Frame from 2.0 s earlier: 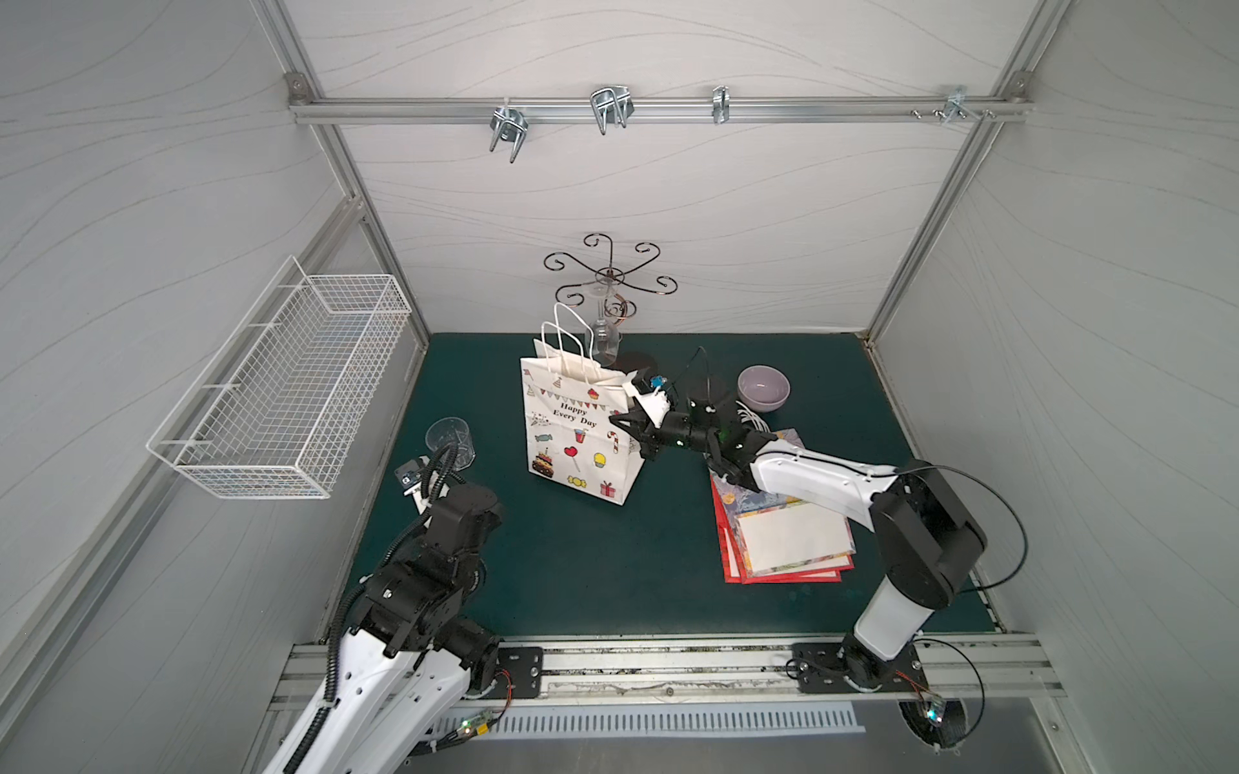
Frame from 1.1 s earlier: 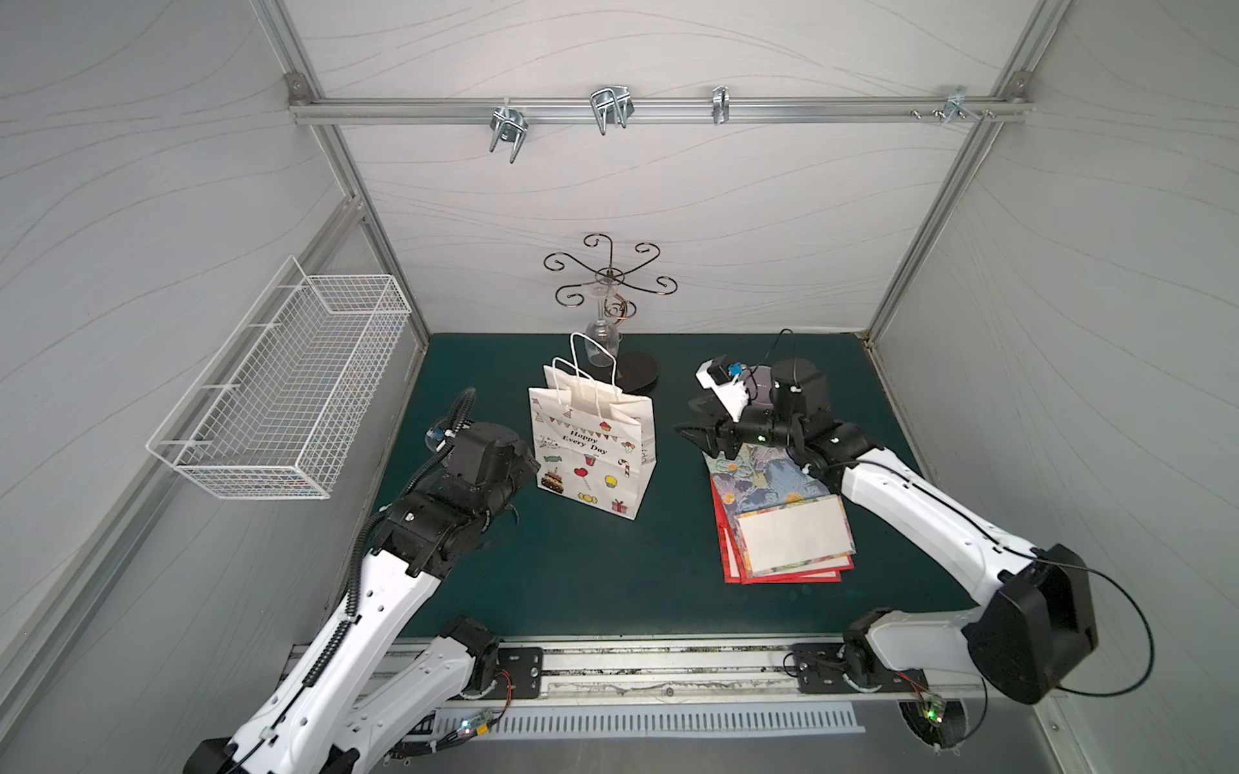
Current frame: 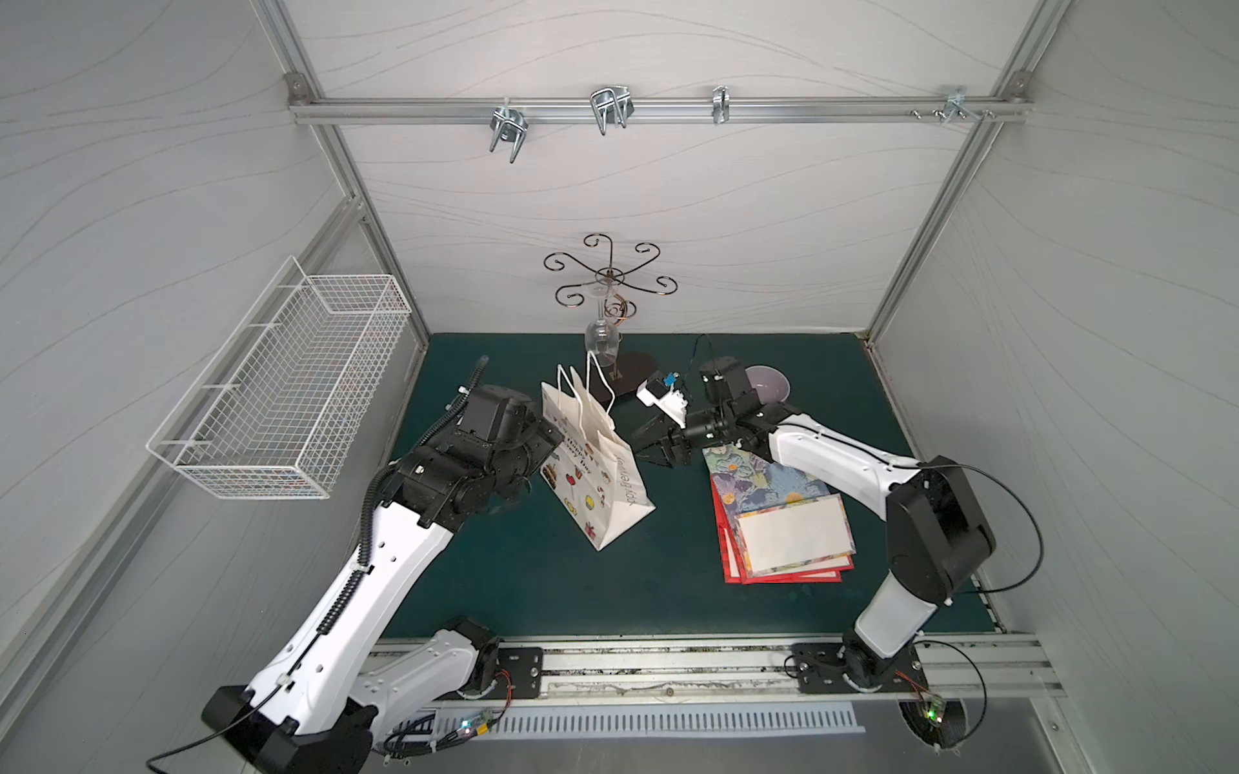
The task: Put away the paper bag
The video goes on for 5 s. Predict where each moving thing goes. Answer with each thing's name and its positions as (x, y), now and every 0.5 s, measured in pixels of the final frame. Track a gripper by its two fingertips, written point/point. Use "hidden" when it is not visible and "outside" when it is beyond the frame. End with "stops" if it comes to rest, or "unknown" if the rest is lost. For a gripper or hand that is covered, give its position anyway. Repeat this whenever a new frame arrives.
white Happy Every Day paper bag: (594, 461) (596, 470) (596, 470) (595, 470) (615, 482) (642, 497) (644, 494) (641, 511) stops
robot's left gripper: (524, 464)/(553, 428) (488, 471)/(524, 445) (548, 473)/(584, 457) (549, 446)/(571, 440) (571, 432)/(571, 432) (613, 455)/(613, 455) (618, 452)/(618, 452) (619, 461)/(619, 461) (622, 461)/(622, 461) (625, 462)/(625, 462) (622, 441)/(628, 458)
robot's right gripper: (629, 456)/(633, 437) (636, 456)/(642, 437) (666, 445)/(678, 426) (679, 445)/(692, 425) (712, 428)/(727, 408) (725, 474)/(729, 431) (723, 484)/(728, 441) (732, 509)/(736, 464) (701, 500)/(702, 451) (683, 471)/(678, 430) (679, 464)/(677, 456)

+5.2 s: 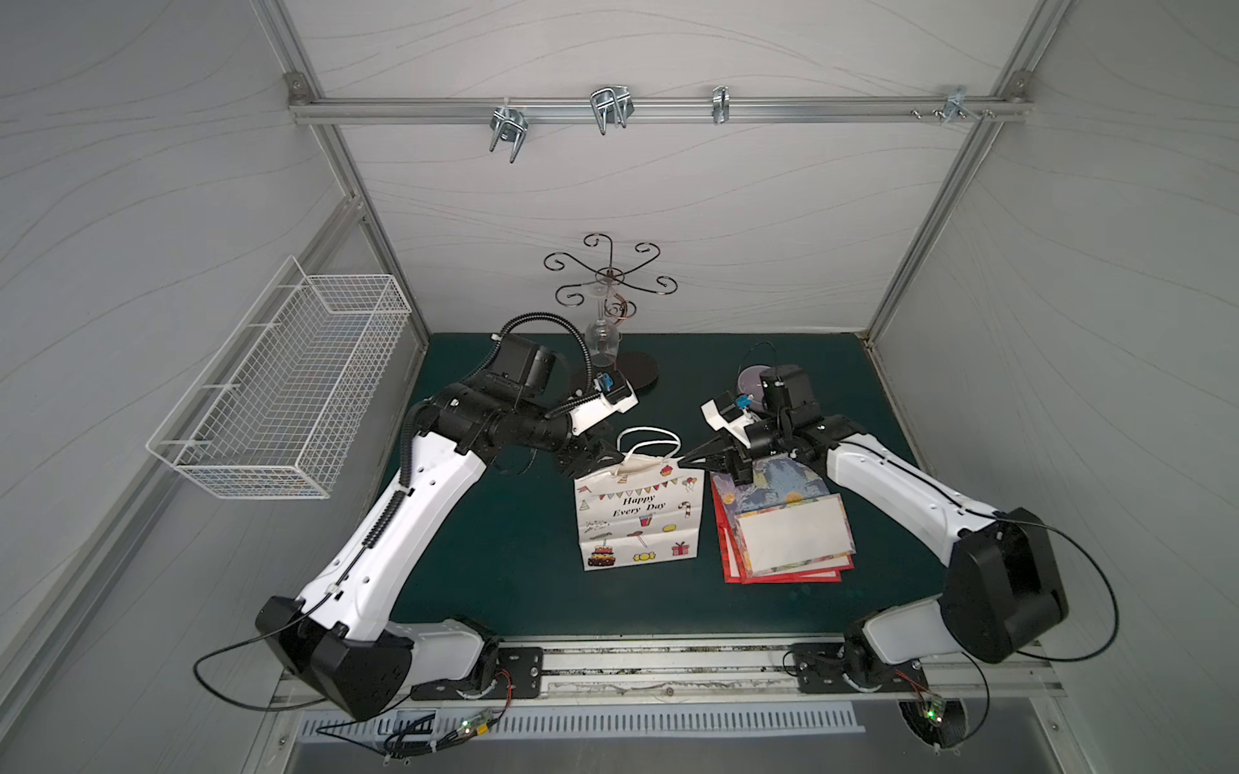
white Happy Every Day paper bag: (639, 509) (638, 511) (637, 512) (640, 522) (642, 520) (651, 514) (657, 506) (658, 495) (661, 491) (667, 490) (670, 480)
robot's left gripper: (612, 431)/(622, 459) (558, 453)/(589, 506) (564, 454)/(600, 493) (597, 474)/(609, 497) (608, 493)/(608, 493) (611, 480)/(611, 480) (617, 476)/(617, 476) (610, 448)/(617, 463) (616, 447)/(616, 447) (623, 449)/(623, 449) (618, 457)/(621, 462)
robot's right gripper: (678, 463)/(678, 463) (679, 463)/(679, 462) (677, 467)/(677, 467) (675, 463)/(674, 462) (683, 469)/(676, 443) (717, 473)/(712, 430) (702, 453)/(701, 452) (711, 427)/(711, 427) (713, 428)/(707, 408) (699, 431)/(699, 430) (703, 412)/(703, 411)

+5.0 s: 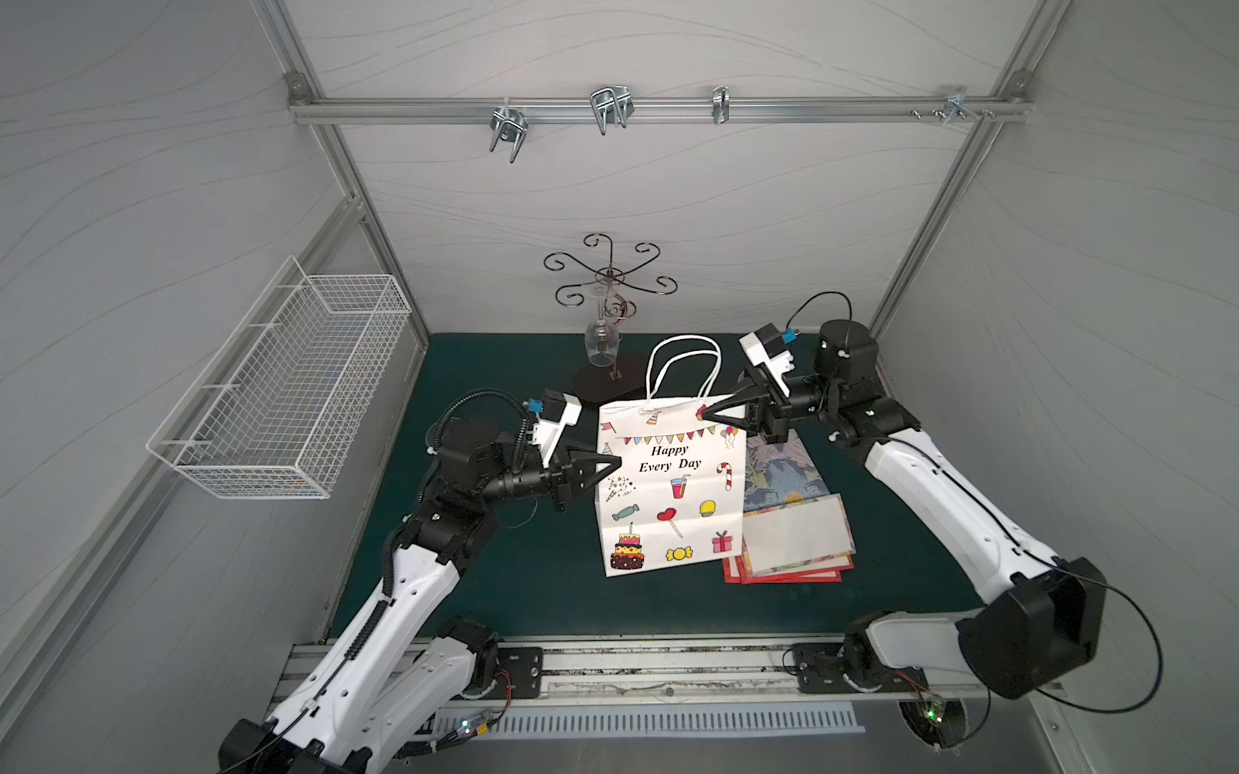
white Happy Every Day paper bag: (670, 480) (668, 470) (666, 464) (668, 461) (669, 457) (673, 445) (680, 433) (684, 417) (686, 404) (687, 400) (686, 393)
robot's left gripper: (618, 457)/(621, 462) (617, 461)/(622, 471) (616, 466)/(624, 482) (618, 473)/(625, 488) (621, 481)/(621, 481) (627, 467)/(627, 467) (631, 457)/(631, 457) (635, 447)/(635, 447) (636, 435)/(636, 435) stops
robot's right gripper: (703, 412)/(703, 411) (701, 396)/(700, 395) (699, 390)/(699, 390) (700, 389)/(700, 388) (703, 389)/(701, 384) (725, 391)/(720, 376) (728, 411)/(717, 393) (736, 418)/(729, 405) (745, 420)/(745, 420) stops

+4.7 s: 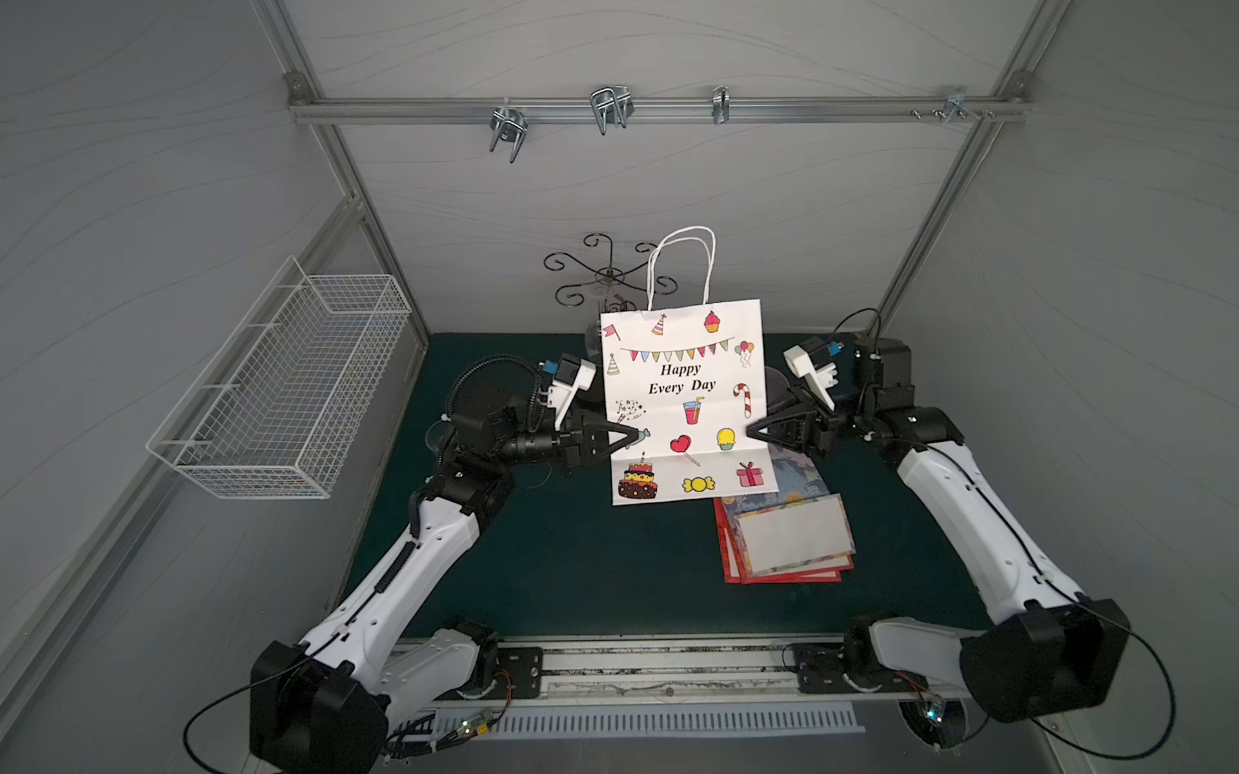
white Happy Every Day paper bag: (687, 399) (683, 387) (674, 371) (676, 370) (689, 371) (697, 374) (699, 382) (700, 380) (699, 372) (691, 379) (683, 383)
robot's left gripper: (636, 432)/(636, 432) (635, 425)/(635, 425) (631, 410)/(631, 410) (632, 413)/(632, 413) (647, 430)/(647, 430) (651, 432)/(651, 432) (651, 429)/(651, 429) (590, 380)/(623, 406) (610, 428)/(634, 463) (631, 428)/(651, 458) (647, 424)/(647, 426)
robot's right gripper: (747, 431)/(743, 426) (759, 421)/(750, 400) (778, 445)/(793, 420) (752, 447)/(757, 409) (745, 430)/(738, 390) (744, 427)/(734, 401) (741, 417)/(739, 414) (740, 416)/(739, 415) (738, 405)/(738, 404) (733, 414)/(732, 413) (727, 414)/(727, 413)

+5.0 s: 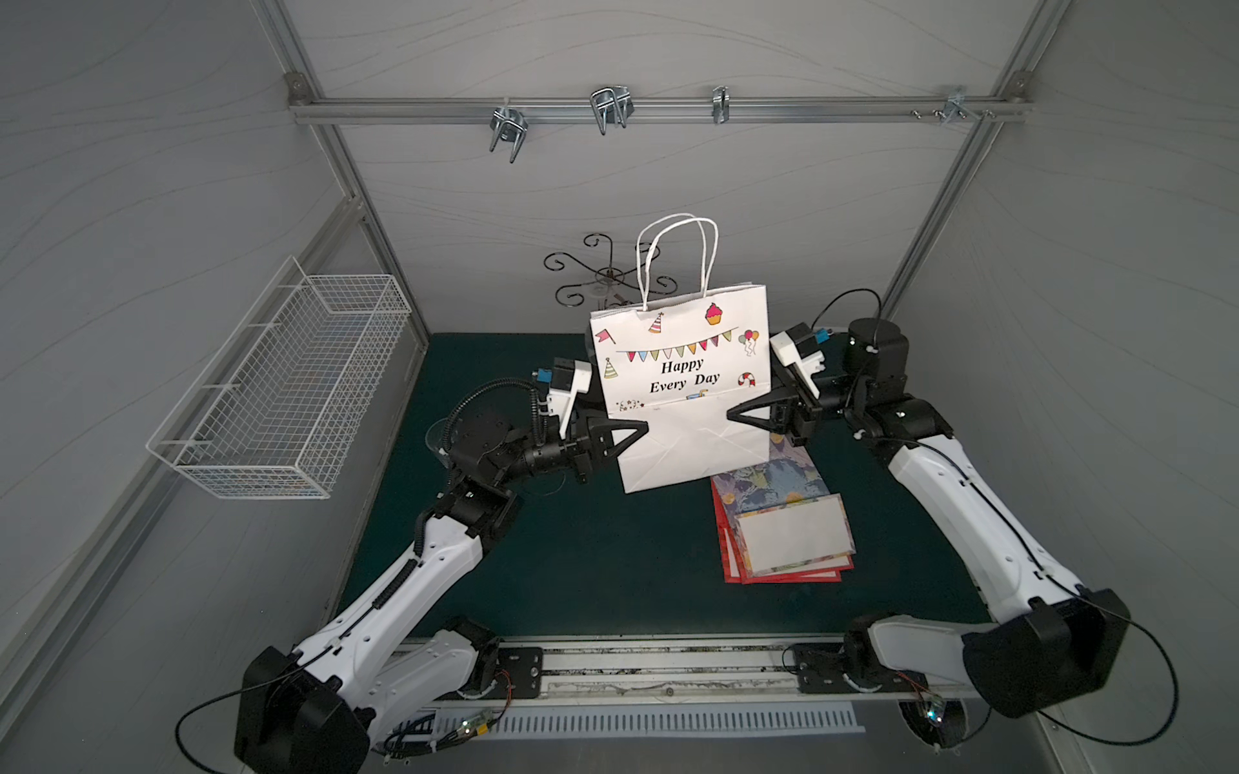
white Happy Every Day paper bag: (683, 383) (683, 381) (681, 383) (683, 391) (685, 402) (685, 414) (684, 426) (680, 427) (671, 409) (680, 416) (695, 427)
robot's left gripper: (647, 424)/(647, 426) (647, 425)/(647, 425) (646, 425)/(646, 425) (646, 431)/(646, 431) (646, 441)/(646, 441) (646, 454)/(646, 454) (645, 462)/(645, 462) (642, 451)/(642, 451) (639, 427)/(639, 427) (642, 432)/(642, 432) (648, 451)/(652, 446)
robot's right gripper: (727, 414)/(727, 413) (736, 451)/(730, 439) (739, 444)/(732, 431) (734, 421)/(731, 413) (732, 406)/(730, 400) (733, 389)/(730, 379) (734, 367)/(732, 362) (750, 401)/(756, 381) (722, 460)/(725, 453) (730, 407)/(731, 409) (727, 412)/(727, 412)

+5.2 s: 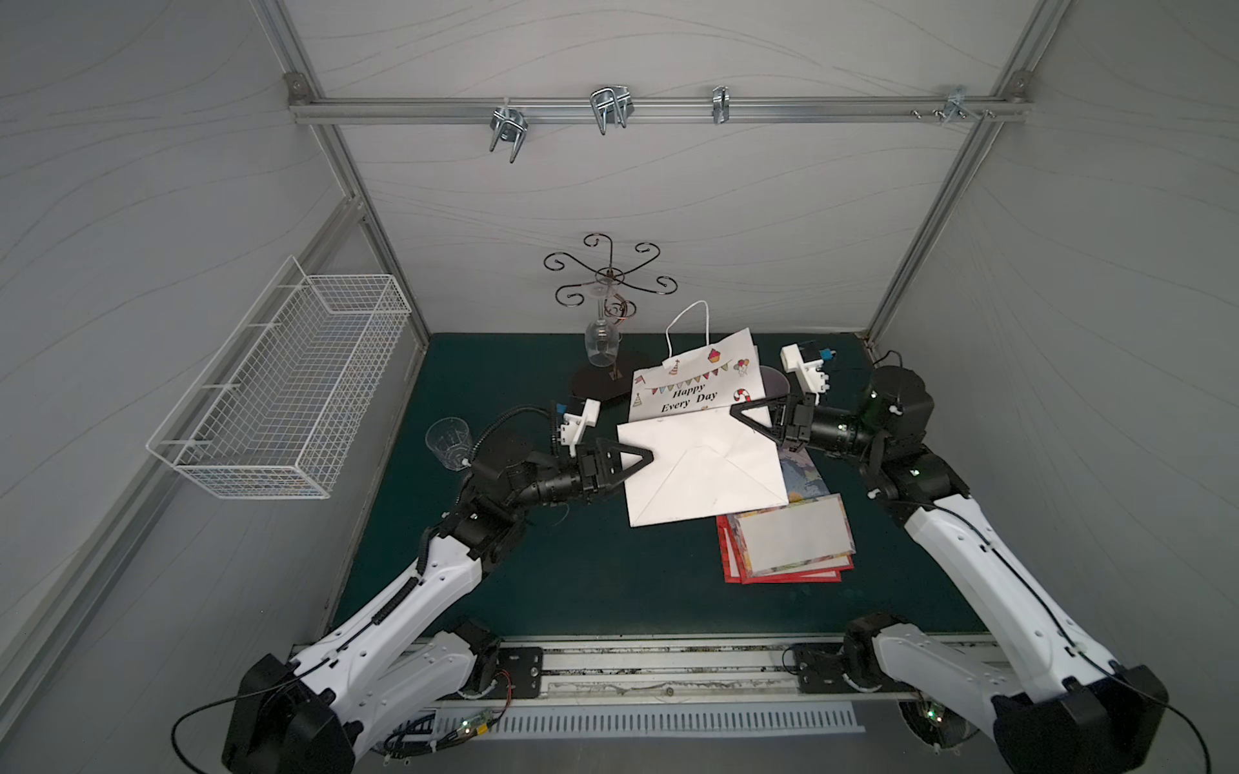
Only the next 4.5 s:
white Happy Every Day paper bag: (701, 428) (697, 422) (694, 430) (695, 432) (697, 443) (700, 452) (703, 461) (703, 456) (705, 426) (707, 432)
robot's left gripper: (647, 469)/(653, 457) (658, 469)/(658, 469) (644, 448)/(644, 446) (637, 435)/(637, 433) (629, 430)/(630, 428) (623, 416)/(625, 415) (620, 393)/(621, 391) (615, 392)/(619, 387) (622, 431)/(621, 423) (646, 444)/(646, 444)
robot's right gripper: (732, 410)/(732, 410) (730, 407)/(730, 408) (730, 416)/(730, 416) (732, 424)/(732, 424) (735, 434)/(735, 434) (739, 446)/(739, 446) (740, 451)/(740, 451) (743, 449)/(743, 449) (738, 414)/(738, 414) (738, 418)/(738, 418)

